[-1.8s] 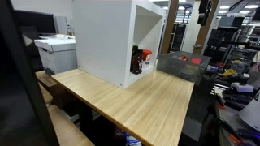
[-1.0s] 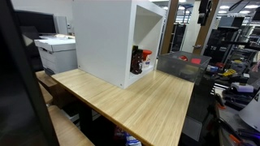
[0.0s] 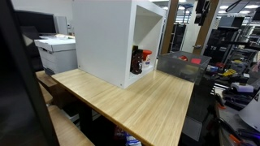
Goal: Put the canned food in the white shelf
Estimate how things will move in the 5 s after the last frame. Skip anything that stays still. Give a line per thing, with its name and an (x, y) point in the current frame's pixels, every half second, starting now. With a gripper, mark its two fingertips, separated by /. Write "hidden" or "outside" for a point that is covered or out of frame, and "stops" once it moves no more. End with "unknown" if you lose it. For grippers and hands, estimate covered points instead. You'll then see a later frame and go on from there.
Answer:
gripper: (201, 26)/(197, 24) (198, 27)/(192, 26) (200, 31)/(192, 29) (198, 35)/(188, 34) (199, 41)/(188, 41) (201, 44)/(190, 44) (197, 46)/(186, 46) (193, 45)/(182, 45) (192, 45)/(181, 45) (189, 47)/(179, 48) (187, 52)/(177, 52)

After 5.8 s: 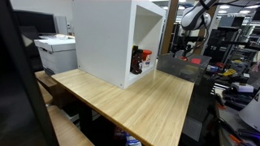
red food can: (179, 66) (179, 66) (179, 66) (179, 66) (179, 66) (179, 65) (181, 60) (182, 54) (180, 50) (176, 47) (173, 47)
gripper: (184, 57)/(174, 57) (185, 58)/(175, 59) (185, 60)/(176, 62) (184, 62)/(177, 63) (183, 62)/(177, 62) (184, 61)/(178, 62) (186, 59)/(180, 59) (188, 51)/(181, 52) (186, 48)/(180, 48) (182, 44)/(176, 45) (179, 43)/(174, 45)

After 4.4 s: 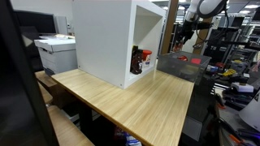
red food can: (177, 47) (173, 47) (170, 46) (167, 47) (165, 49) (163, 51) (161, 53) (160, 54) stops
gripper: (183, 45)/(177, 45) (179, 43)/(174, 45) (175, 42)/(171, 44) (171, 42)/(167, 44) (170, 44)/(166, 46) (168, 46)/(165, 48) (166, 48)/(162, 50) (165, 48)/(162, 51) (165, 48)/(162, 51) (165, 49)/(162, 52) (165, 50)/(161, 53)

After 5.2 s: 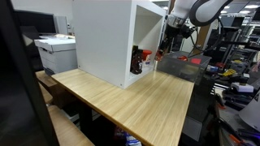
red food can: (158, 56) (156, 58) (154, 59) (152, 60) (150, 61) (148, 62) stops
gripper: (164, 51)/(161, 54) (161, 53)/(158, 56) (158, 55)/(155, 58) (156, 57)/(153, 60) (154, 57)/(150, 61) (152, 57)/(148, 61) (151, 57)/(147, 60) stops

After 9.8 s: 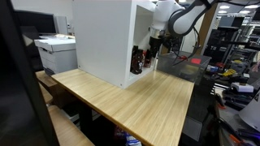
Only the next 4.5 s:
gripper: (154, 58)/(148, 63) (154, 55)/(149, 60) (154, 55)/(149, 61) (155, 57)/(150, 63) (159, 63)/(155, 69) (165, 64)/(161, 71) (169, 60)/(166, 67) (172, 57)/(169, 64) (173, 54)/(170, 61) (174, 48)/(169, 54)

